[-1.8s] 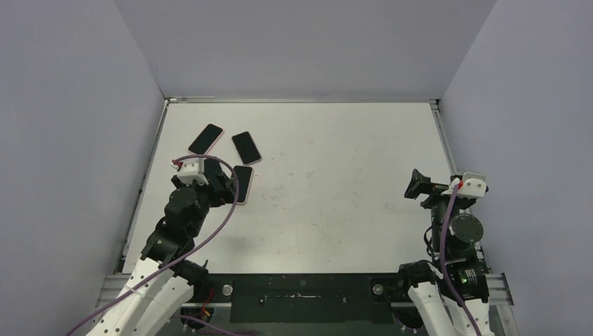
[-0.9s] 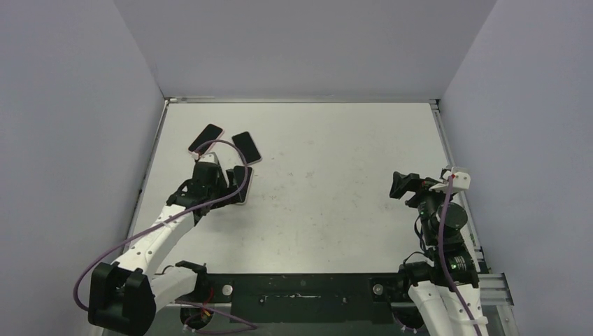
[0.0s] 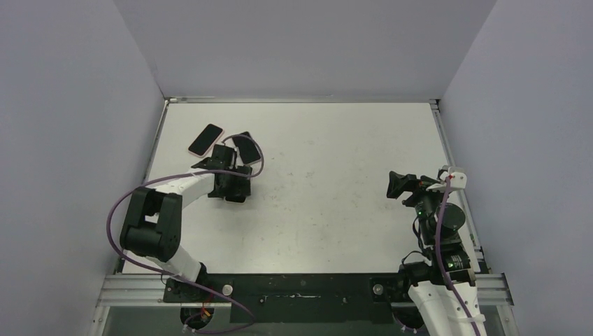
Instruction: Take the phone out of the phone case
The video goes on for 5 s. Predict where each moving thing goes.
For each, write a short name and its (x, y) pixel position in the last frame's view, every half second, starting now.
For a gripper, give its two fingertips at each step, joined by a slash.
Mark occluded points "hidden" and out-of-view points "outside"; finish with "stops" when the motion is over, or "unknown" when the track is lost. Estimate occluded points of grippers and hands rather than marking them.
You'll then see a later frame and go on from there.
black smartphone: (242, 185) (247, 181) (253, 180) (264, 185) (278, 196) (283, 198) (284, 198) (285, 195) (295, 183) (305, 181) (306, 184)
beige phone case: (242, 185) (247, 182) (253, 181) (264, 186) (278, 197) (284, 198) (285, 198) (286, 195) (296, 183) (306, 181) (306, 184)
robot's left gripper: (223, 196)/(248, 195) (237, 185)/(261, 188) (241, 178)/(261, 180) (255, 183)/(274, 185) (271, 195)/(289, 198) (277, 199)/(293, 197) (279, 199)/(292, 193) (281, 197)/(293, 191) (278, 187)/(292, 187) (283, 179)/(295, 191) (291, 176)/(299, 187)
robot's right gripper: (391, 171)/(422, 175) (390, 171)/(421, 174) (386, 171)/(416, 174) (366, 179)/(392, 179) (325, 195)/(347, 189) (294, 212)/(317, 203) (287, 212)/(309, 205) (286, 207)/(291, 205) (291, 199)/(294, 197) (313, 190)/(315, 188) (314, 197)/(314, 194)

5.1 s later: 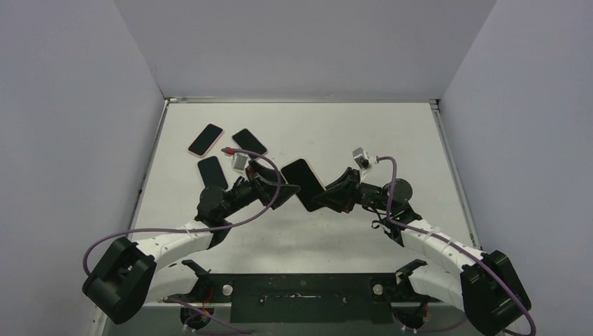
black smartphone: (305, 185) (301, 185) (296, 183) (284, 177) (278, 175) (275, 175) (276, 176) (279, 176) (281, 178) (284, 182) (287, 187)
beige phone case: (305, 185) (301, 185) (296, 183) (284, 177) (278, 175) (275, 175) (276, 176) (279, 176) (281, 178) (284, 182) (287, 187)
robot's left gripper: (294, 175)/(299, 185) (299, 179)/(299, 183) (293, 175)/(294, 177) (277, 170)/(278, 170) (271, 170)/(271, 170) (269, 171)/(270, 171) (270, 171)/(270, 171) (274, 171)/(274, 170) (278, 172)/(278, 171) (279, 175)/(280, 175) (284, 179)/(285, 179)
robot's right gripper: (313, 197)/(313, 194) (308, 199)/(308, 196) (302, 200)/(305, 183) (297, 200)/(306, 180) (292, 198)/(299, 182) (286, 202)/(290, 190) (287, 199)/(288, 195) (289, 202)/(290, 198) (290, 204)/(290, 202) (299, 207)/(310, 182) (306, 216)/(314, 187)

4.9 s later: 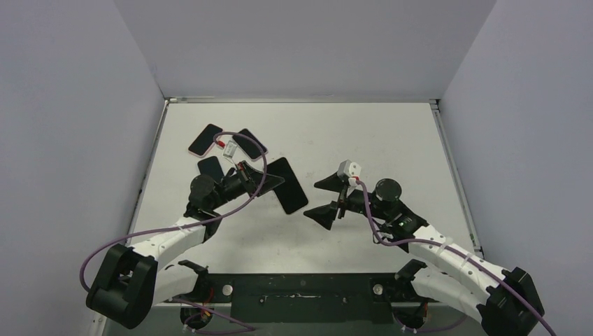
robot's left gripper: (283, 178)/(284, 178) (287, 181)/(287, 181) (288, 181)/(288, 181) (289, 179)/(289, 180) (289, 177)/(289, 178) (290, 174)/(290, 175) (289, 173)/(289, 173) (289, 172)/(289, 173) (289, 173)/(289, 173) (285, 172)/(285, 173) (275, 164)/(276, 164)
robot's right gripper: (304, 212)/(313, 184) (309, 219)/(312, 195) (308, 215)/(309, 197) (307, 212)/(306, 198) (307, 206)/(306, 203) (306, 204)/(306, 200) (305, 203)/(304, 198) (304, 203)/(302, 199) (302, 188)/(302, 185) (308, 188)/(319, 165) (304, 192)/(319, 180)

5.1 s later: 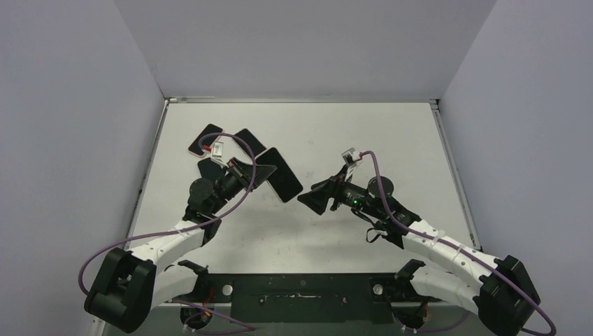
black smartphone: (279, 174) (279, 175) (277, 174) (275, 172) (273, 171) (274, 173) (275, 174) (275, 177) (270, 180) (266, 183) (266, 182)
beige phone case: (279, 174) (279, 175) (277, 174) (275, 172) (273, 171) (274, 173) (275, 174) (275, 177) (270, 180) (266, 183) (266, 182)
robot's left gripper: (275, 166)/(275, 166) (274, 166)/(275, 166) (274, 165)/(274, 165) (272, 162)/(272, 162) (271, 164)/(271, 163) (273, 162)/(274, 162) (274, 163)/(275, 163) (274, 170)/(275, 170) (266, 174)/(267, 173) (262, 172)/(263, 171) (262, 170)/(262, 170)
robot's right gripper: (298, 196)/(311, 186) (295, 192)/(305, 187) (293, 192)/(302, 187) (291, 190)/(298, 186) (289, 191)/(296, 187) (288, 193)/(294, 189) (286, 200)/(290, 196) (288, 197)/(293, 192) (286, 198)/(292, 193) (281, 203)/(287, 200) (280, 204)/(286, 201)

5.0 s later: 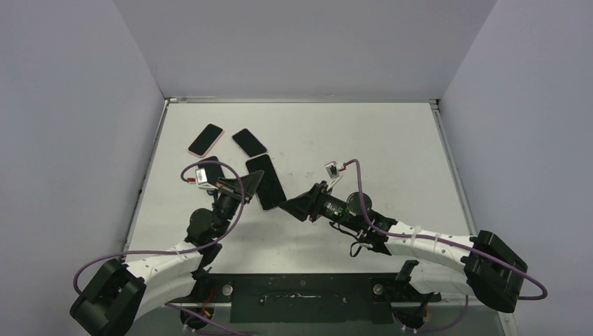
black smartphone: (266, 182) (266, 182) (267, 180) (271, 180) (277, 179) (281, 178) (293, 170) stops
beige phone case: (266, 182) (266, 182) (267, 180) (271, 180) (277, 179) (281, 178) (293, 170) stops
robot's left gripper: (262, 170)/(262, 170) (262, 170)/(262, 169) (262, 169)/(262, 168) (269, 168)/(270, 168) (276, 167)/(277, 167) (275, 172)/(279, 174) (273, 180)/(278, 185) (278, 186)/(282, 191) (282, 187)/(285, 192) (288, 181)/(289, 185) (289, 181)/(289, 182)
robot's right gripper: (280, 204)/(286, 201) (280, 203)/(286, 201) (280, 202)/(284, 199) (280, 197)/(284, 194) (281, 193)/(283, 191) (287, 191)/(288, 190) (298, 183)/(299, 183) (299, 184)/(299, 183) stops

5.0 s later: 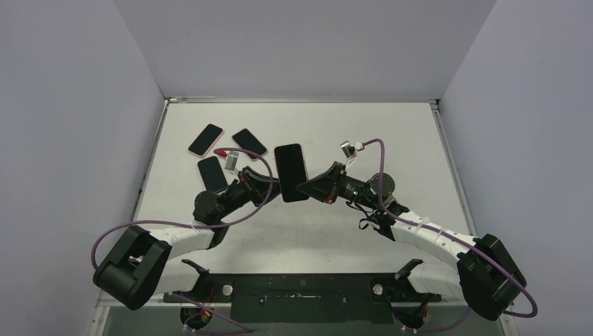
black smartphone: (292, 173) (292, 174) (293, 198) (335, 173) (328, 164) (316, 160) stops
beige phone case: (292, 173) (291, 172) (270, 153) (265, 167) (269, 174) (271, 178) (271, 179) (271, 179) (272, 180) (275, 183) (283, 192)
robot's left gripper: (289, 181)/(289, 182) (284, 176)/(285, 177) (265, 160)/(266, 160) (258, 176)/(260, 176) (263, 184)/(265, 185) (264, 187)/(266, 187) (264, 187)/(266, 187) (264, 187)/(266, 187) (264, 187)/(266, 187) (267, 190)/(269, 190) (274, 198)/(276, 198)
robot's right gripper: (296, 188)/(296, 187) (296, 190)/(296, 189) (298, 213)/(298, 212) (338, 183)/(339, 183) (336, 169)/(337, 170) (315, 167)/(317, 168) (313, 162)/(321, 166) (317, 165)/(331, 168) (312, 169)/(326, 170) (312, 177)/(328, 177) (290, 194)/(308, 188)

